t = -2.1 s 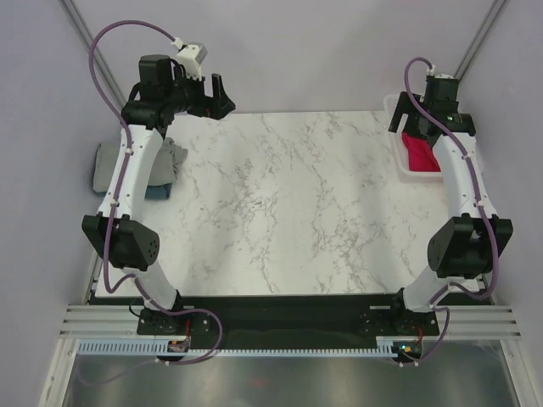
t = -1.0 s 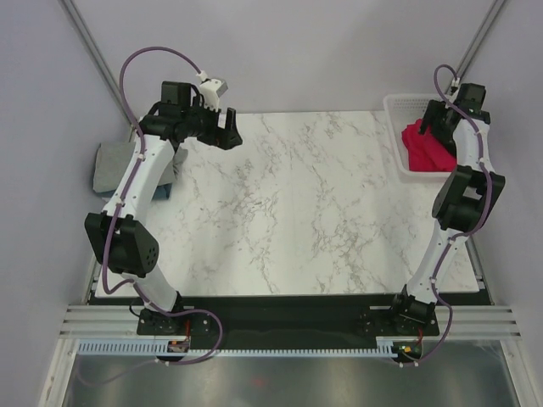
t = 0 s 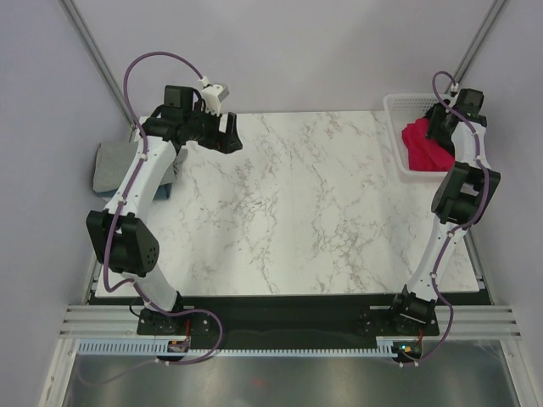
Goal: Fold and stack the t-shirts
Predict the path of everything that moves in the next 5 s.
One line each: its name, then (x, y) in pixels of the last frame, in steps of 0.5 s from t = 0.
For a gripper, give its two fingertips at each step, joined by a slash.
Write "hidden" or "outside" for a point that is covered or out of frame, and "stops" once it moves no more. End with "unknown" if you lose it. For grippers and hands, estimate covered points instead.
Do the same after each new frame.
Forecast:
black t-shirt: (443, 136) (445, 131) (441, 107) (370, 109) (293, 145) (239, 204) (240, 203) (241, 193) (238, 171) (250, 172) (251, 172)
robot's left gripper: (220, 138)/(241, 146) (222, 138)/(243, 147) (222, 131)/(244, 139) (218, 127)/(241, 137) (203, 126)/(230, 135) (200, 181)/(223, 189) (206, 195)/(210, 196) (212, 126)/(212, 126) (248, 104)/(262, 116) (217, 134)/(239, 142) (183, 164)/(205, 167)
robot's right gripper: (427, 138)/(443, 142) (442, 135)/(442, 135) (461, 86)/(461, 86) (440, 54)/(440, 54) (343, 98)/(359, 94) (313, 157)/(327, 154) (311, 153)/(324, 150) (312, 148)/(326, 144) (317, 146)/(333, 141) (305, 132)/(318, 128) (240, 198)/(248, 186)

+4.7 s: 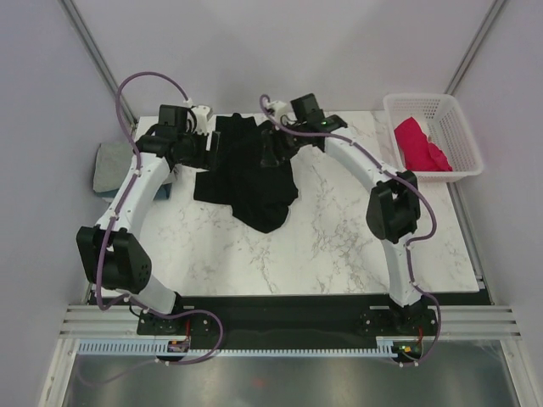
black t-shirt: (251, 172) (251, 172) (251, 171) (257, 170) (269, 171) stops
robot's left gripper: (198, 159)/(219, 164) (165, 158)/(188, 159) (149, 162)/(174, 161) (163, 171)/(185, 169) (189, 176)/(209, 176) (203, 189)/(221, 189) (201, 184)/(219, 185) (201, 184)/(219, 185) (201, 184)/(219, 185) (204, 189)/(221, 189) (207, 188)/(217, 188)
robot's right gripper: (263, 163)/(274, 156) (233, 204)/(240, 192) (240, 197)/(242, 194) (252, 166)/(252, 166) (333, 151)/(342, 144) (258, 176)/(262, 167) (255, 184)/(259, 175) (265, 172)/(265, 172) (328, 137)/(328, 137) (287, 157)/(295, 143) (262, 182)/(269, 168)

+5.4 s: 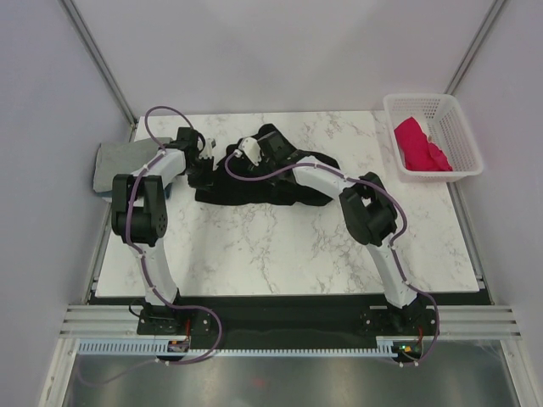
black t-shirt: (271, 172) (278, 171) (283, 170) stops
robot's left gripper: (212, 191)/(212, 191) (202, 193)/(217, 193) (203, 193)/(218, 194) (206, 195)/(221, 196) stops
robot's right gripper: (269, 177)/(274, 168) (291, 150)/(291, 150) (343, 149)/(353, 140) (311, 154)/(317, 145) (296, 169)/(302, 161) (307, 172)/(312, 164) (314, 166)/(320, 158) (315, 169)/(320, 161) (316, 172)/(321, 165) (314, 171)/(318, 166) (315, 166)/(315, 166)

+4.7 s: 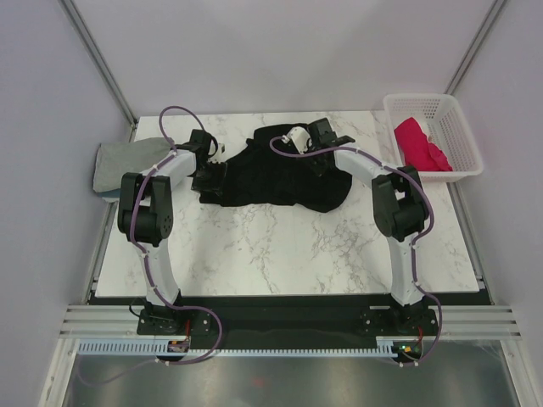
black t-shirt: (283, 170) (283, 170) (287, 169) (288, 168) (286, 174) (283, 187) (283, 187) (283, 187) (283, 187) (278, 176) (271, 149)
robot's left gripper: (208, 194)/(223, 196) (208, 194)/(223, 196) (206, 161)/(221, 165) (213, 173)/(221, 175) (215, 213)/(215, 213) (206, 159)/(222, 161) (215, 161)/(228, 162) (218, 158)/(229, 159) (226, 160)/(227, 160) (219, 150)/(219, 150) (175, 92)/(175, 92)
robot's right gripper: (315, 170)/(315, 170) (320, 149)/(320, 149) (340, 126)/(340, 126) (364, 99)/(364, 99) (366, 100)/(366, 100) (366, 107)/(366, 107) (366, 108)/(366, 108) (366, 112)/(366, 112) (366, 112)/(366, 112) (369, 110)/(369, 110) (392, 88)/(392, 88)

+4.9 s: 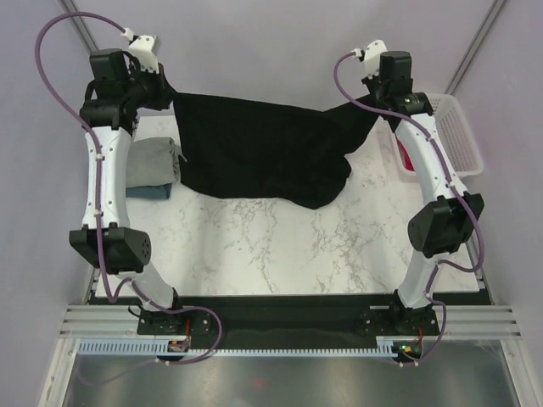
black t-shirt: (267, 148) (287, 150) (302, 195) (302, 239) (294, 263) (291, 224) (289, 209) (288, 203) (287, 202) (287, 205) (288, 216)
robot's left gripper: (177, 93)/(177, 93) (166, 100)/(166, 100) (129, 123)/(129, 123) (120, 123)/(120, 123) (197, 172)/(197, 172) (203, 149)/(203, 149) (198, 134)/(198, 134) (195, 130)/(195, 130) (194, 122)/(194, 122) (191, 142)/(191, 142) (189, 162)/(189, 162)
robot's right gripper: (386, 91)/(386, 91) (432, 69)/(432, 69) outside outside (386, 137)/(386, 137) (353, 126)/(353, 126) (354, 111)/(354, 111) (353, 110)/(353, 110) (362, 108)/(362, 108) (367, 130)/(367, 130) (371, 150)/(371, 150)

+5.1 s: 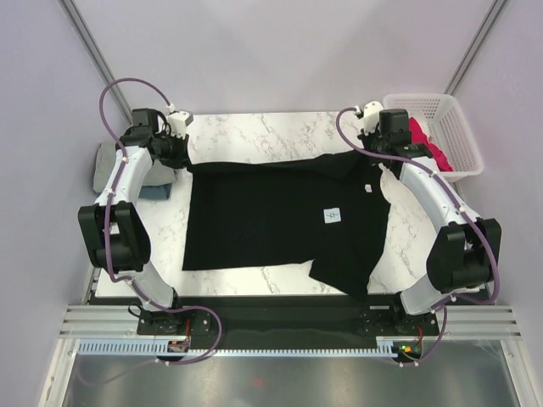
robot's left gripper: (189, 163)/(189, 163) (192, 178)/(192, 178) (185, 191)/(198, 194) (185, 175)/(200, 180) (214, 206)/(226, 207) (215, 215)/(227, 215) stops
robot's right gripper: (371, 152)/(371, 152) (367, 172)/(367, 172) (360, 180)/(371, 175) (344, 176)/(353, 171) (328, 203)/(333, 200) (328, 202)/(332, 199) (336, 196)/(340, 192) (336, 196)/(341, 192) (338, 199)/(340, 197) (339, 197)/(339, 197) (334, 194)/(334, 194)

